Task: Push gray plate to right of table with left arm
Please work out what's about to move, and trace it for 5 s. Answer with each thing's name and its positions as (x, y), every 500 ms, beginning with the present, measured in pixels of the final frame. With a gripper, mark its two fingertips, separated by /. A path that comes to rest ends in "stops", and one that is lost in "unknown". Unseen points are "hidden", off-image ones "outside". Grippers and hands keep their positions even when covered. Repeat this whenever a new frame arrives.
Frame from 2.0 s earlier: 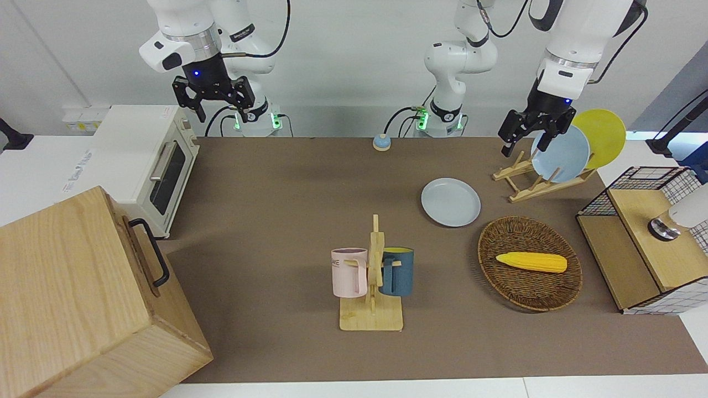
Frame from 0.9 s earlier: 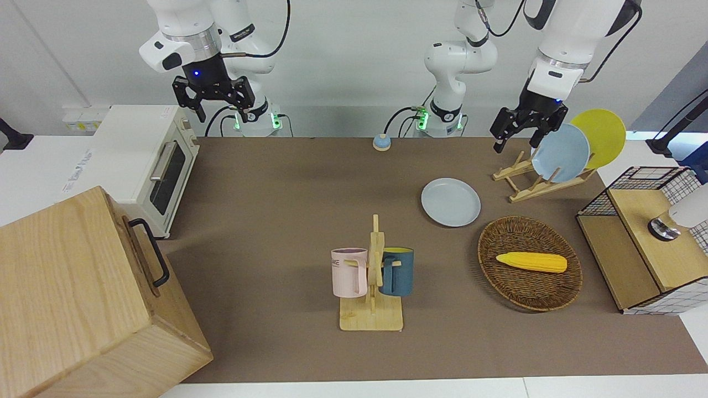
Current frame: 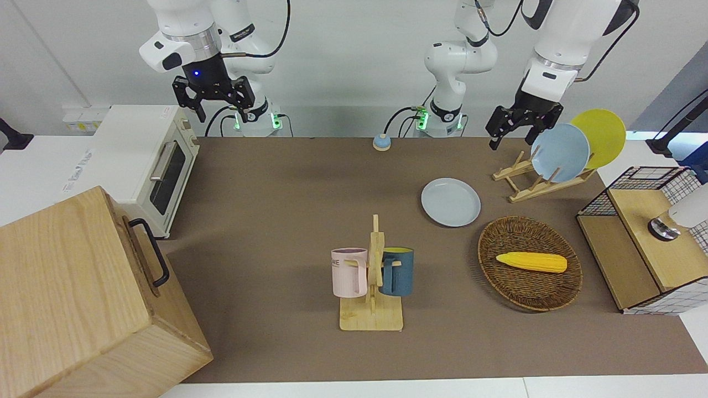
robot's left gripper: (494, 148)/(526, 143) (484, 157)/(515, 151) (471, 167)/(500, 163) (471, 171)/(499, 168) (471, 178)/(496, 175) (467, 182)/(491, 179) (464, 189)/(486, 186) (462, 195)/(483, 192) (469, 196)/(477, 195) (471, 196)/(474, 196) (469, 196)/(470, 196)

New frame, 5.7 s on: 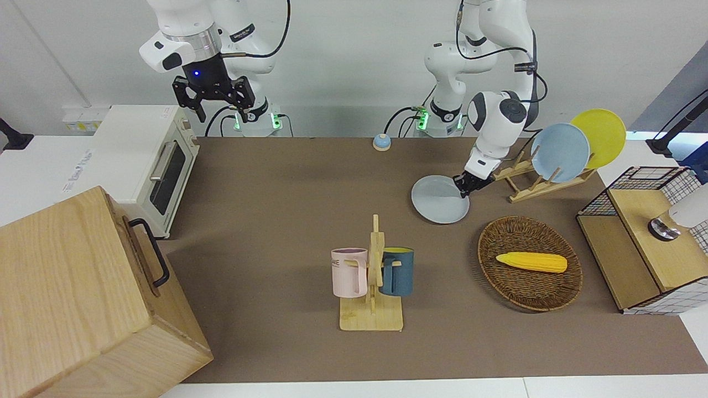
gray plate: (440, 199) (397, 192) (388, 190) (368, 184) (352, 184) (332, 188) (325, 190) stops
robot's left gripper: (445, 193)/(446, 193) (419, 187)/(420, 187) (402, 181)/(403, 181) (384, 176)/(385, 176) (368, 177)/(369, 177) (355, 180)/(356, 180) (346, 183)/(348, 182) (343, 184)/(349, 182) (335, 187)/(348, 182) (332, 181)/(354, 173) (358, 174)/(383, 166)

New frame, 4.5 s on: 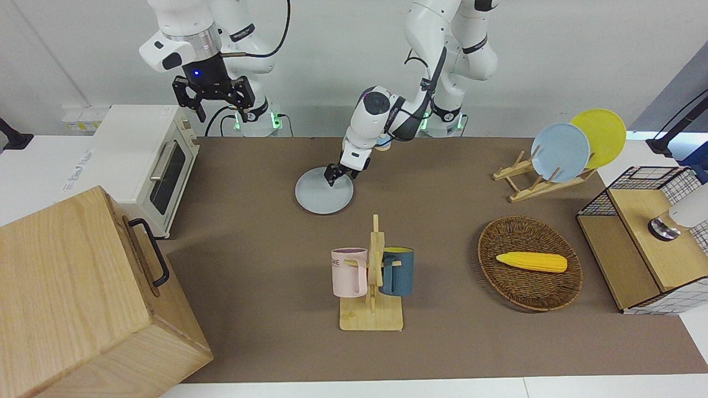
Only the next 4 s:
robot's left gripper: (332, 180)/(354, 172) (361, 175)/(386, 167) (408, 185)/(433, 176) (446, 185)/(471, 178) (474, 172)/(504, 168) (488, 150)/(521, 146) (497, 148)/(531, 146) stops

